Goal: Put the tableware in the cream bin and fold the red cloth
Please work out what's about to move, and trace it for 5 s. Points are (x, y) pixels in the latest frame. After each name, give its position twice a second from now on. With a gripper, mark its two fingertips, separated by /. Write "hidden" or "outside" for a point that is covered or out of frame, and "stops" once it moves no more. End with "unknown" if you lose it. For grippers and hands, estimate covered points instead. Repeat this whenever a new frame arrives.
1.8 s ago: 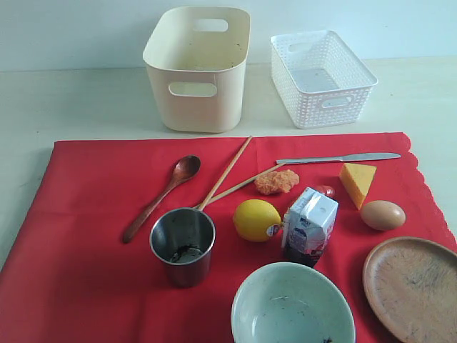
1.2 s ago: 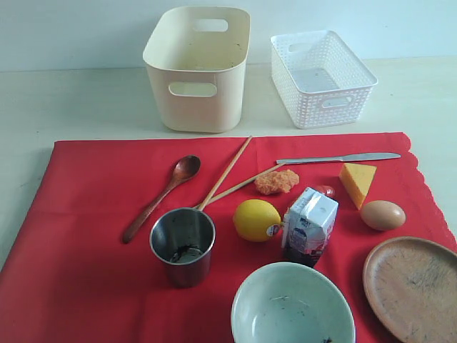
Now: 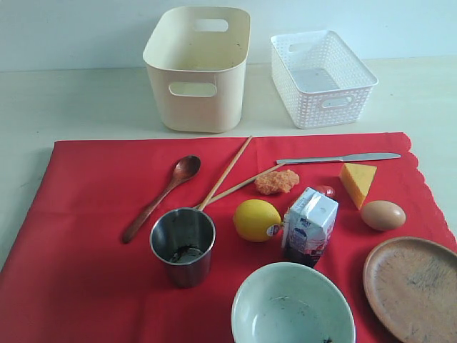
brown egg: (383, 215) (383, 215) (383, 215) (383, 215) (385, 206) hidden hidden hidden (321, 76) hidden hidden
robot's right gripper: outside (433, 169)/(440, 170) (360, 205)/(407, 192) (354, 215)/(399, 200) (359, 221)/(394, 209) (367, 148)/(409, 138) (359, 70)/(401, 63) (315, 48)/(350, 43) (298, 75)/(334, 70) (298, 46)/(341, 42) (296, 56)/(341, 49)

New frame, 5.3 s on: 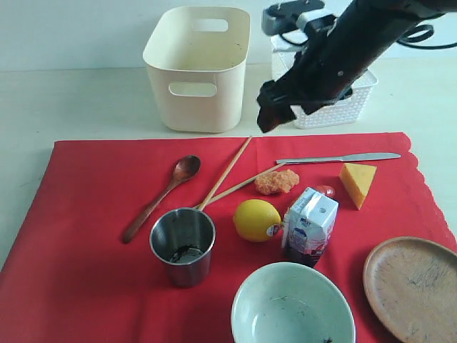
fried chicken nugget: (276, 182) (276, 182) (276, 182) (273, 181) (268, 133) (291, 82) (313, 32) (326, 48) (323, 56) (325, 71) (330, 92)
robot's right gripper: (260, 128)/(301, 112) (262, 181)/(298, 159) (261, 197)/(296, 176) (265, 191)/(291, 175) (262, 144)/(290, 127) (257, 104)/(288, 89) (299, 40)/(335, 32) (317, 68)/(350, 69) (311, 70)/(342, 72) (306, 69)/(347, 72) (313, 29)/(351, 29)

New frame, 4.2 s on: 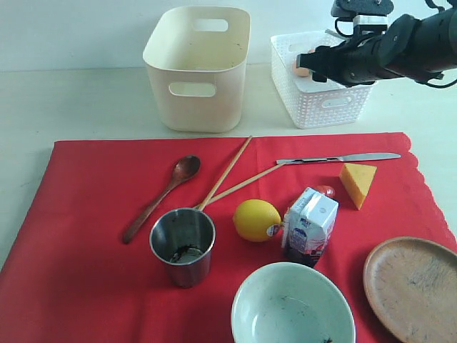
fried chicken nugget: (322, 59) (327, 79) (331, 96) stops
yellow cheese wedge: (358, 183) (358, 183) (358, 183) (358, 183) (358, 183) (358, 183) (360, 169) (366, 134) (371, 100) (373, 66) (346, 54)
robot's right gripper: (311, 69)/(343, 71) (305, 62)/(347, 65) (335, 11)/(358, 9) (366, 92)/(367, 92) (355, 136)/(384, 135) (335, 172)/(382, 167) (332, 175)/(376, 170) (338, 173)/(370, 170) (347, 115)/(382, 112) (363, 34)/(401, 32) (333, 25)/(367, 23)

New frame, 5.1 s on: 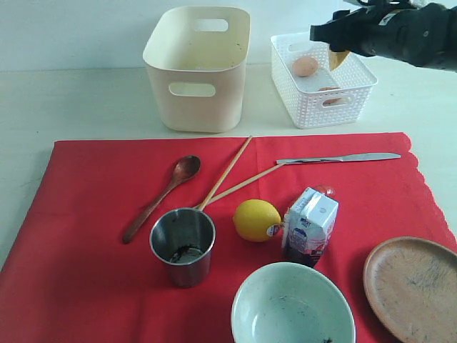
yellow cheese wedge: (339, 52) (323, 77) (328, 104) (328, 104) (328, 104) (328, 104) hidden hidden hidden (328, 104) (328, 104)
yellow lemon: (257, 220) (257, 220) (257, 220) (257, 220) (257, 220) (258, 220) (260, 222) (266, 209) (281, 134) (303, 61) (316, 61)
robot's right gripper: (326, 31)/(358, 30) (310, 59)/(339, 58) (305, 63)/(343, 61) (318, 23)/(358, 22) (283, 90)/(293, 88) (257, 140)/(265, 136) (232, 188)/(269, 162) (238, 234)/(267, 208) (219, 182)/(252, 158) (272, 55)/(310, 36) (301, 41)/(336, 34)

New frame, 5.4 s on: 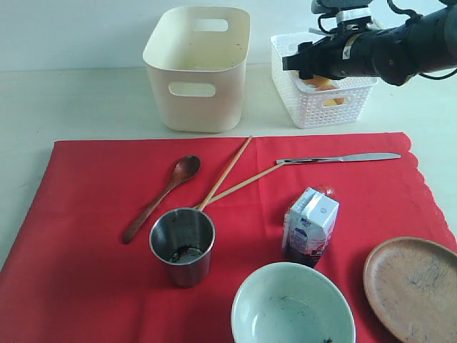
yellow lemon: (316, 73) (313, 78) (309, 78) (306, 76) stops
red sausage: (312, 200) (312, 200) (312, 200) (312, 200) (312, 200) (312, 200) (312, 200) (317, 205) (323, 212) (329, 220) (330, 186)
robot's right gripper: (293, 62)/(325, 58) (293, 65)/(325, 64) (296, 30)/(338, 32) outside (377, 99)/(382, 98) (304, 160)/(337, 154) (295, 189)/(337, 177) (306, 195)/(325, 188) (306, 172)/(343, 172) (303, 213)/(340, 215) (307, 197)/(330, 199)

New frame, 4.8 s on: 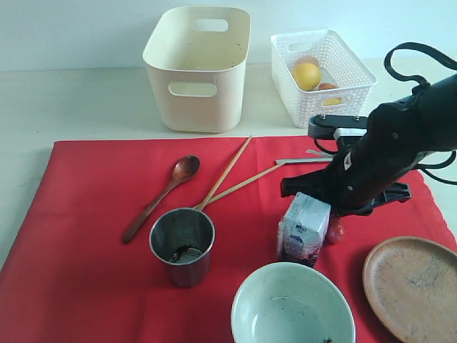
red sausage: (333, 225) (324, 126) (318, 61) (314, 64) (306, 84) hidden hidden hidden hidden hidden hidden
robot's right gripper: (309, 211)/(332, 212) (291, 133)/(314, 134) (311, 23)/(332, 25) (299, 57)/(318, 58) (287, 64)/(326, 67) (319, 17)/(353, 18) (319, 75)/(320, 75) (208, 169)/(232, 158) (275, 182)/(320, 157) (265, 220)/(319, 193) (278, 233)/(322, 210)

